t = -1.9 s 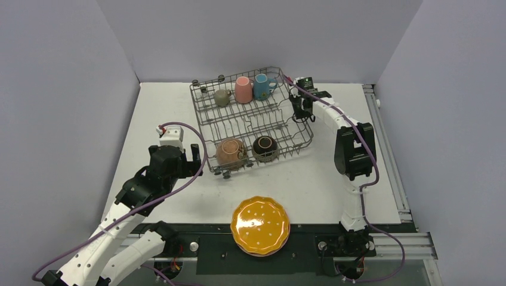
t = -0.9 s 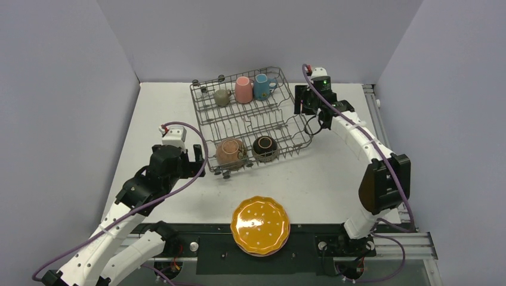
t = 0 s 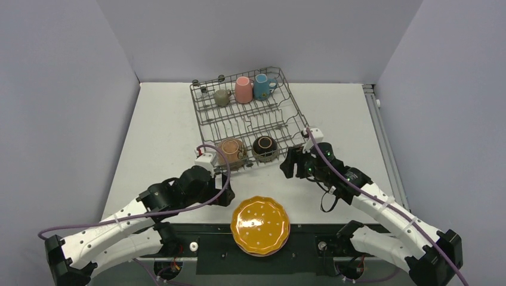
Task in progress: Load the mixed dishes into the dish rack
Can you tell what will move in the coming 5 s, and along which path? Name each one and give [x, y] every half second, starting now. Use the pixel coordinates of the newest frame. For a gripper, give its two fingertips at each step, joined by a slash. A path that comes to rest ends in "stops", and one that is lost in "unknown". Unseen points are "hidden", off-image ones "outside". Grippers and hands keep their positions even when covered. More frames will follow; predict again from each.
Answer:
orange scalloped dotted plate: [260, 225] [260, 225] [260, 225] [254, 226] [246, 227] [245, 228] [247, 220] [254, 201] [274, 133] [280, 104] [282, 99]
robot's left gripper: [211, 190]/[234, 194] [222, 214]/[238, 216] [234, 217]/[237, 217] [228, 213]/[230, 213] [220, 216]/[222, 216] [222, 218]/[223, 218] [221, 220]/[222, 220] [219, 199]/[240, 200] [203, 168]/[226, 168] [202, 172]/[225, 173] [202, 171]/[224, 173]
robot's right gripper: [282, 166]/[297, 163] [274, 194]/[289, 189] [275, 200]/[289, 195] [276, 200]/[290, 195] [268, 216]/[279, 210] [258, 220]/[267, 216] [261, 216]/[263, 216] [268, 188]/[271, 187] [290, 123]/[295, 122] [289, 90]/[293, 89] [289, 83]/[293, 81]

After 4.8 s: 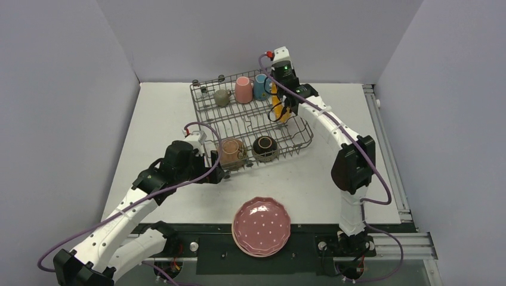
dark pink scalloped dotted plate: [262, 226] [262, 226] [262, 226] [262, 226] [262, 226] [262, 226] [262, 226] [262, 226] [262, 226] [266, 222] [268, 215]
robot's left gripper: [202, 172]/[225, 173] [202, 171]/[224, 173] [201, 171]/[223, 172] [202, 171]/[224, 173] [203, 173]/[225, 174] [210, 181]/[231, 183] [222, 208]/[243, 210] [229, 223]/[245, 225] [235, 224]/[245, 225] [229, 225]/[247, 226] [227, 214]/[249, 217]
robot's right gripper: [288, 84]/[293, 83] [288, 83]/[292, 82] [285, 85]/[289, 83] [281, 91]/[285, 89] [271, 94]/[283, 89] [272, 98]/[289, 93] [281, 154]/[294, 150] [284, 200]/[293, 197] [281, 214]/[286, 213] [289, 209]/[291, 208] [291, 201]/[294, 200]

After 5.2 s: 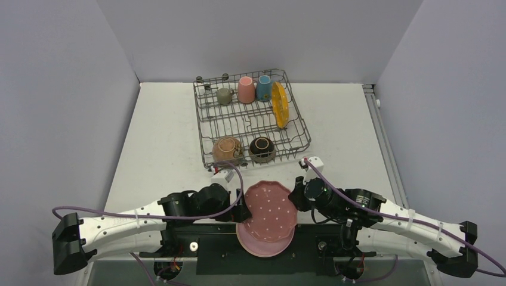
dark pink scalloped dotted plate: [268, 211] [266, 204] [262, 202] [260, 201] [259, 201] [257, 201] [257, 188] [266, 141] [265, 118] [260, 106] [260, 103]
robot's left gripper: [230, 212]/[251, 215] [242, 212]/[255, 213] [249, 211]/[251, 211] [246, 209]/[248, 209] [246, 209]/[247, 209] [245, 209]/[247, 209] [243, 199]/[248, 199] [214, 163]/[233, 163] [205, 167]/[227, 170] stops
robot's right gripper: [290, 196]/[292, 195] [289, 190]/[292, 190] [286, 188]/[288, 188] [276, 188]/[286, 187] [274, 195]/[284, 193] [272, 198]/[276, 197] [272, 185]/[275, 184] [281, 135]/[286, 134] [266, 96]/[272, 95] [259, 98]/[264, 96] [264, 94]/[269, 93]

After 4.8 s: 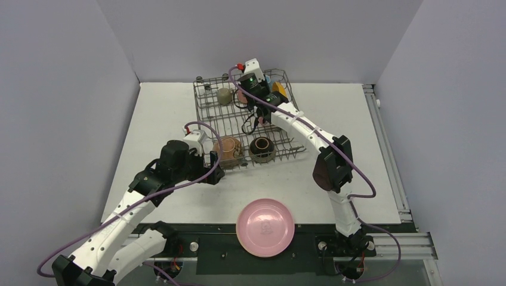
dark pink scalloped dotted plate: [260, 103] [259, 103] [259, 104] [257, 104] [254, 106] [253, 112] [256, 109] stops
robot's left gripper: [202, 168]/[224, 173] [201, 168]/[223, 172] [200, 168]/[222, 172] [200, 167]/[222, 171] [200, 167]/[222, 171] [199, 167]/[222, 171] [199, 167]/[222, 171] [199, 167]/[222, 171] [199, 167]/[222, 171] [209, 177]/[230, 181] [222, 215]/[245, 219]
robot's right gripper: [263, 95]/[268, 93] [263, 96]/[267, 95] [262, 97]/[266, 95] [259, 99]/[265, 98] [258, 100]/[263, 99] [255, 112]/[261, 111] [252, 112]/[262, 110] [261, 101]/[272, 100] [258, 96]/[269, 95] [268, 113]/[281, 111] [289, 181]/[299, 179]

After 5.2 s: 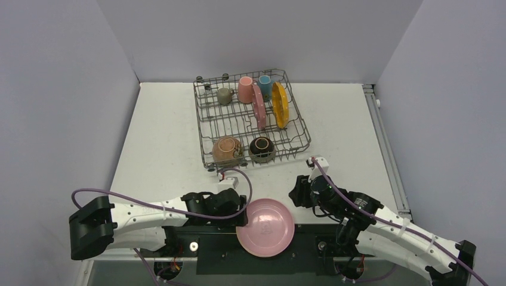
plain light pink plate: [265, 228] [265, 228] [266, 225] [266, 218] [265, 212] [265, 208] [265, 206] [266, 207] [268, 208] [271, 202] [274, 193]
robot's left gripper: [228, 220]/[247, 221] [235, 219]/[249, 220] [235, 219]/[249, 219] [227, 216]/[248, 217] [231, 210]/[251, 211] [238, 211]/[250, 212] [244, 209]/[246, 209] [246, 208]/[247, 208] [248, 211]/[250, 211] [240, 198]/[251, 200] [209, 161]/[231, 159]
robot's right gripper: [290, 194]/[299, 192] [289, 210]/[295, 209] [288, 215]/[290, 214] [289, 206]/[291, 205] [289, 200]/[291, 199] [287, 196]/[289, 195] [290, 195]/[292, 194] [285, 198]/[296, 195] [283, 198]/[289, 196] [285, 195]/[287, 195] [291, 183]/[294, 182]

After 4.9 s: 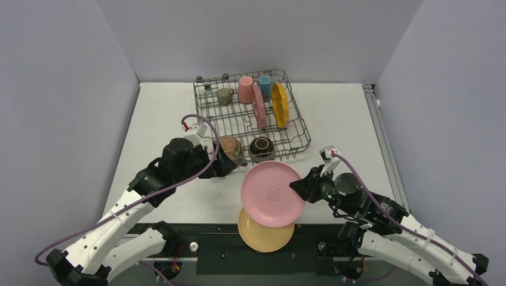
plain light pink plate: [274, 194] [278, 192] [282, 191] [283, 192] [284, 192] [290, 189] [297, 186] [290, 158] [262, 126] [240, 108] [234, 110]
brown bowl: [228, 151] [228, 151] [228, 151] [230, 152] [232, 153] [236, 155] [241, 157] stops
black bowl: [262, 150] [262, 150] [262, 150] [263, 149] [265, 149] [269, 148] [273, 146] hidden [274, 146] stops
robot's left gripper: [215, 165]/[236, 164] [196, 155]/[219, 149] [199, 160]/[222, 155] [203, 161]/[223, 156] [210, 164]/[225, 160] [222, 170]/[237, 168] [225, 172]/[245, 170] [216, 159]/[239, 160] [205, 162]/[228, 166] [203, 170]/[225, 176] [203, 171]/[224, 178]
robot's right gripper: [290, 184]/[293, 183] [297, 180]/[300, 179] [299, 181]/[302, 180] [300, 181]/[303, 180] [300, 182]/[303, 181] [304, 183]/[307, 182] [314, 179]/[318, 179] [309, 149]/[313, 148] [277, 115]/[281, 114] [251, 100]/[255, 98] [243, 98]/[246, 96]

